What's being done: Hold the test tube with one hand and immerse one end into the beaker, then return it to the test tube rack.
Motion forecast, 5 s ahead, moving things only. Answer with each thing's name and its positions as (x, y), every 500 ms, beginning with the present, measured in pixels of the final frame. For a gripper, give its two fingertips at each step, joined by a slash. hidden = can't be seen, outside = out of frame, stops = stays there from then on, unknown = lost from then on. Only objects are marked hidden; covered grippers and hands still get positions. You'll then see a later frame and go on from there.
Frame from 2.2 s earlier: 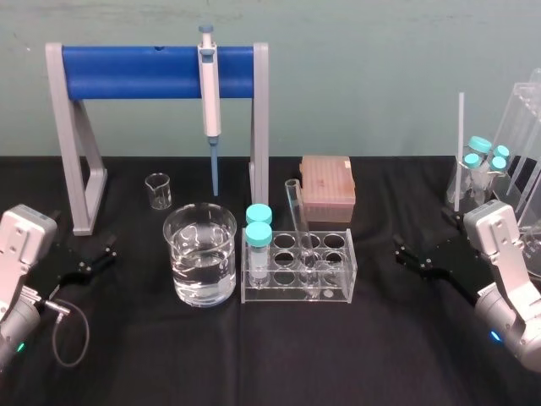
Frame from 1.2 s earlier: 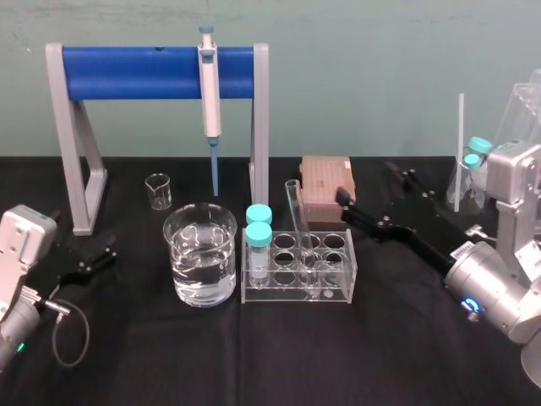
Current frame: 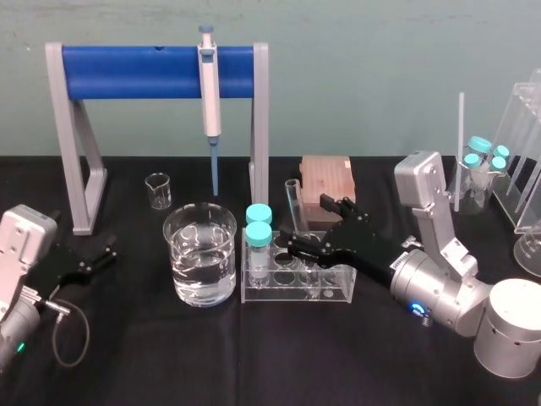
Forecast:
glass test tube: (303, 240) (303, 240) (303, 240) (303, 240) (303, 240) (304, 238) (309, 228) (311, 204) (322, 142) (329, 131) (329, 134)
robot's right gripper: (278, 227)/(317, 199) (277, 228)/(315, 201) (271, 223)/(308, 196) (272, 222)/(306, 198) (281, 216)/(298, 204) (287, 214)/(295, 207) (294, 203)/(304, 197) (300, 180)/(309, 174) (313, 104)/(324, 98) (321, 101)/(332, 96) (319, 106)/(330, 101)

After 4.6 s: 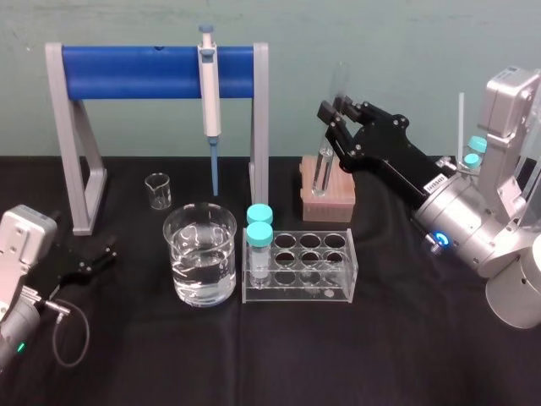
glass test tube: (330, 132) (328, 134) (327, 136) (314, 137) (250, 130) (232, 156) (214, 181) (200, 203) (202, 210) (203, 215) (205, 214)
robot's right gripper: (321, 103)/(332, 97) (319, 107)/(330, 101) (318, 108)/(329, 102) (315, 108)/(326, 102) (240, 103)/(250, 95) (189, 134)/(198, 126) (182, 162)/(191, 154) (182, 179)/(190, 171) (183, 188)/(191, 181) (187, 190)/(195, 182) (189, 189)/(197, 182)

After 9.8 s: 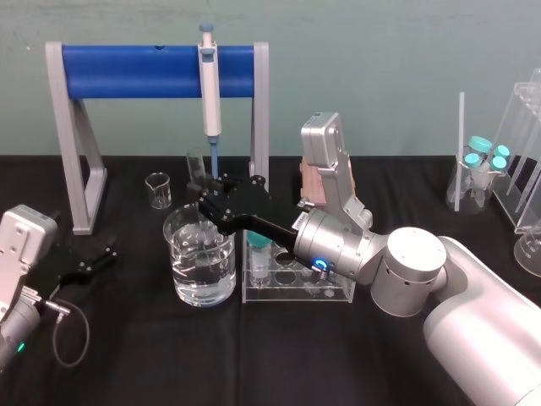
glass test tube: (203, 210) (203, 211) (236, 171) (269, 131) (300, 109) (321, 156) (331, 188) (324, 200) (320, 207) (317, 212) (314, 221)
robot's right gripper: (187, 185)/(195, 178) (187, 186)/(195, 179) (186, 178)/(195, 171) (202, 86)/(212, 78) (301, 82)/(312, 76) (325, 139)/(336, 133) (324, 163)/(335, 157) (317, 172)/(328, 166) (311, 185)/(321, 179) (307, 185)/(317, 179) (305, 195)/(314, 189)

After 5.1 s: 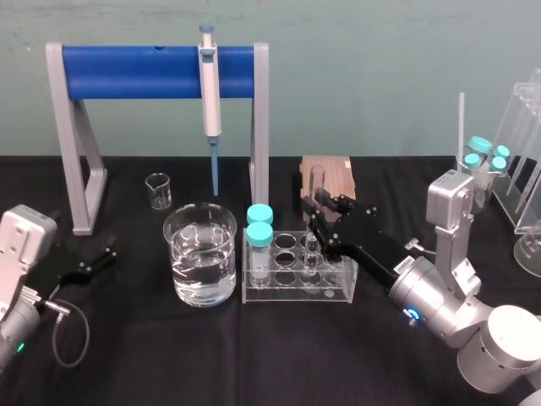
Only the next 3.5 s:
glass test tube: (314, 223) (311, 232) (310, 238) (310, 240) (305, 241) stops
robot's right gripper: (304, 197)/(313, 191) (300, 206)/(309, 200) (298, 214)/(307, 208) (298, 215)/(307, 209) (291, 218)/(311, 204) (285, 219)/(322, 195) (376, 176)/(425, 162) (378, 209)/(425, 197)

